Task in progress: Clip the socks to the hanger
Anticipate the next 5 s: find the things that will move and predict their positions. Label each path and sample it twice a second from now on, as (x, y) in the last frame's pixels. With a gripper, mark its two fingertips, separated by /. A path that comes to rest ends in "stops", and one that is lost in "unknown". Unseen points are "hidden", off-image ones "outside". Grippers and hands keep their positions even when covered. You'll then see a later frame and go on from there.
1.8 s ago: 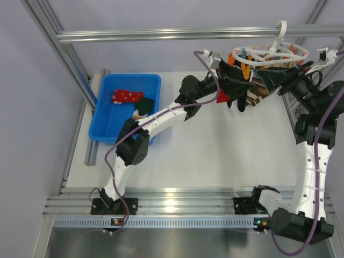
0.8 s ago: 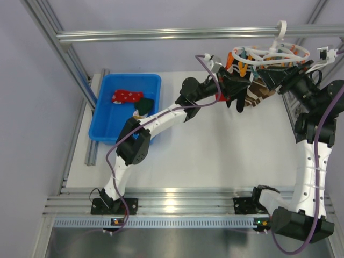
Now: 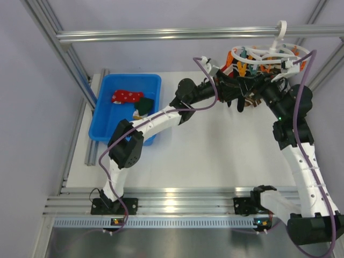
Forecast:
robot's left gripper: (244, 83)/(247, 88) (239, 86)/(243, 93) (237, 87)/(241, 95) (235, 85)/(240, 93) (229, 79)/(235, 88) (233, 66)/(239, 77) (236, 67)/(241, 77) (238, 70)/(240, 72) (236, 69)/(238, 72) stops
robot's right gripper: (238, 77)/(248, 76) (244, 69)/(257, 70) (239, 67)/(251, 68) (242, 65)/(249, 66) (244, 65)/(247, 66) (244, 65)/(247, 66) (244, 65)/(247, 66) (244, 66)/(249, 67) (232, 74)/(245, 70) (231, 81)/(245, 74) (230, 73)/(243, 67)

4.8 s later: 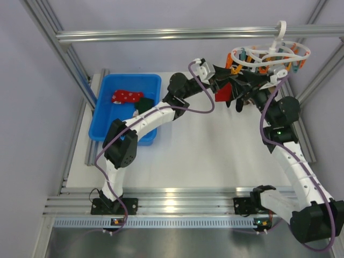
robot's left gripper: (236, 71)/(238, 75) (238, 72)/(239, 75) (238, 72)/(239, 76) (224, 83)/(228, 97) (221, 70)/(226, 80) (231, 73)/(236, 82) (237, 68)/(242, 75) (238, 70)/(240, 73) (237, 70)/(240, 75) (220, 72)/(228, 86) (140, 84)/(151, 92)
robot's right gripper: (231, 76)/(243, 71) (231, 69)/(242, 65) (234, 66)/(239, 65) (238, 63)/(241, 62) stops

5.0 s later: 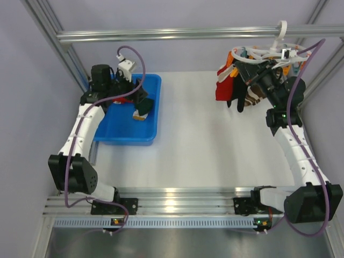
red sock with white snowflakes: (127, 97) (127, 97) (127, 97) (127, 97) (127, 98) (125, 102) (124, 105) (126, 107) (131, 120) (134, 127) (134, 127)
robot's left gripper: (137, 87)/(149, 94) (130, 103)/(139, 107) (129, 100)/(139, 104) (128, 90)/(137, 94) (132, 98)/(133, 99) (123, 98)/(123, 98) (119, 83)/(119, 83) (131, 107)/(131, 107) (138, 122)/(138, 122) (137, 120)/(139, 126) (116, 123)/(125, 122)

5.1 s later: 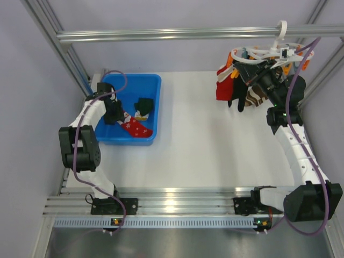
red sock with white snowflakes: (134, 127) (134, 127) (135, 127) (137, 122) (146, 107) (193, 97) (215, 98) (221, 99) stops
robot's left gripper: (115, 124)/(124, 122) (118, 120)/(126, 115) (124, 118)/(124, 117) (126, 108)/(126, 108) (141, 98)/(141, 98) (197, 90)/(197, 90) (219, 84)/(219, 84) (224, 88)/(224, 88) (223, 83)/(223, 83) stops

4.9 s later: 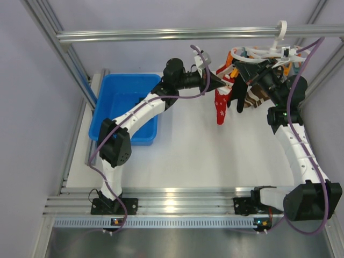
red sock with white snowflakes: (223, 99) (224, 98) (226, 95) (226, 94) (223, 92) (221, 89) (230, 88) stops
robot's left gripper: (225, 84)/(225, 84) (226, 81)/(226, 81) (227, 77)/(227, 77) (228, 75)/(228, 75) (226, 75)/(226, 75) (220, 69)/(220, 69) (217, 70)/(221, 75) (222, 75)/(227, 82) (241, 76)/(248, 84) (245, 67)/(253, 76) (248, 69)/(249, 71)
robot's right gripper: (236, 63)/(237, 63) (236, 63)/(237, 63) (236, 63)/(236, 63) (233, 65)/(236, 64) (231, 68)/(236, 67) (231, 85)/(237, 82) (249, 70)/(257, 67) (260, 63)/(268, 61) (255, 68)/(275, 66) stops

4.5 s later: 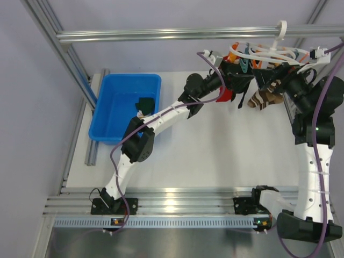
red sock with white snowflakes: (226, 85) (228, 87) (226, 88) (226, 88) (227, 88) (227, 88) (228, 88) (230, 89) (233, 90) stops
robot's left gripper: (245, 67)/(253, 76) (248, 70)/(249, 71) (243, 70)/(245, 72) (244, 71)/(245, 73) (244, 71)/(245, 74) (244, 72)/(246, 74) (245, 72)/(247, 75) stops
robot's right gripper: (255, 69)/(274, 67) (254, 68)/(273, 67) (254, 66)/(268, 66) (243, 75)/(256, 69) (240, 78)/(251, 71) (241, 73)/(251, 68) (239, 69)/(249, 64) (241, 65)/(247, 63) (241, 64)/(246, 62) (238, 66)/(246, 63) (243, 67)/(249, 64)

